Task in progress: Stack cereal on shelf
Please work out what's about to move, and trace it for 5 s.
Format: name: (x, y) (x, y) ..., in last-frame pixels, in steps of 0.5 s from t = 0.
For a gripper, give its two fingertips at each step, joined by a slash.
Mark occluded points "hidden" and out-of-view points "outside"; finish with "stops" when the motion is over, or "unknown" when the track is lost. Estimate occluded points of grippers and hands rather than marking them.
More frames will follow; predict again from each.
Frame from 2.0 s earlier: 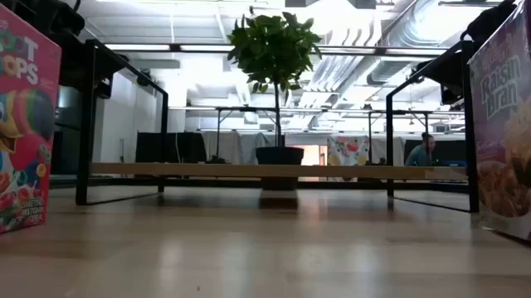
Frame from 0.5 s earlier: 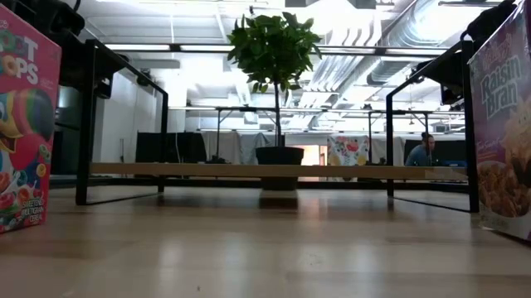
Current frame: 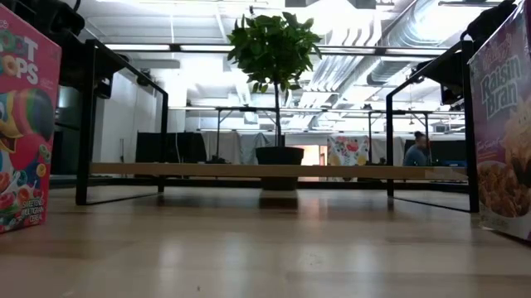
robot's right gripper: (416, 71)/(416, 71) (416, 71)/(416, 71) (416, 71)/(416, 71) (416, 71)/(416, 71) (416, 71)/(416, 71) (416, 71)/(416, 71) (415, 71)/(415, 71) (418, 19)/(418, 19) outside outside outside

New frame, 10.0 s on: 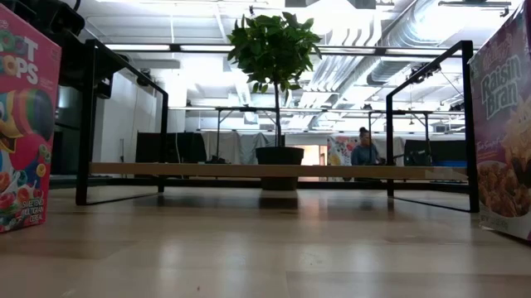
yellow Corn Pops cereal box: hidden (386, 3) (385, 66) (371, 75) (358, 84) (362, 114) (365, 118) (366, 121) (366, 124) stops
robot's right gripper: outside outside (380, 58)/(391, 62) (367, 78)/(377, 82) (351, 74)/(362, 79) (353, 99)/(373, 104) (351, 101)/(371, 104) (352, 102)/(373, 105) (351, 110)/(371, 112) (349, 109)/(370, 111) (343, 108)/(375, 111)

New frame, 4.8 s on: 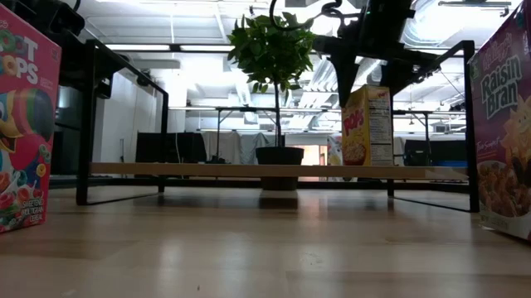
yellow Corn Pops cereal box: (368, 127) (372, 127) (376, 127) (381, 126) stops
wooden shelf with black frame: (279, 149) (284, 149) (289, 149) (294, 149) stops
robot's right gripper: (343, 108)/(374, 111) (348, 110)/(381, 113) (354, 111)/(388, 114) (364, 111)/(400, 114) (371, 111)/(407, 115) (372, 103)/(408, 110) (355, 50)/(380, 77) outside/(367, 2) outside (412, 21)/(427, 38) outside

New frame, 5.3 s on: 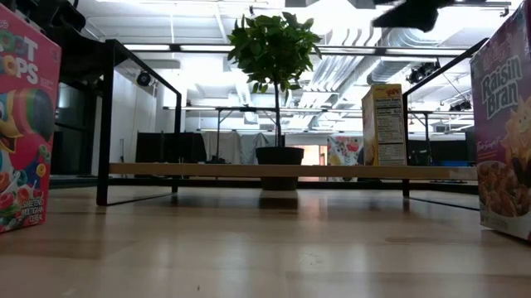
robot's left gripper: (129, 51)/(129, 51) (128, 28)/(128, 28) (132, 8)/outside outside (32, 15)/outside outside outside outside outside outside outside
robot's right gripper: (370, 4)/(370, 25) outside/(391, 25) outside/(389, 23) outside/(389, 24) (387, 9)/(389, 34) (383, 19)/(386, 41) stops

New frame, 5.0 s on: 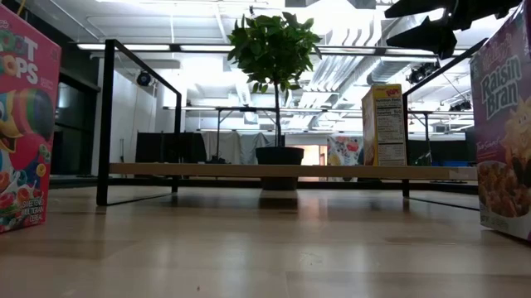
yellow Corn Pops cereal box: hidden hidden hidden hidden (33, 46) hidden hidden (251, 2) (226, 12) (210, 20) (211, 15)
robot's right gripper: (384, 16)/(386, 42) (384, 16)/(386, 42) (384, 16)/(386, 42) (384, 16)/(386, 42) (383, 18)/(385, 44) (377, 30)/(380, 53) outside outside outside outside/(232, 8) outside/(237, 15)

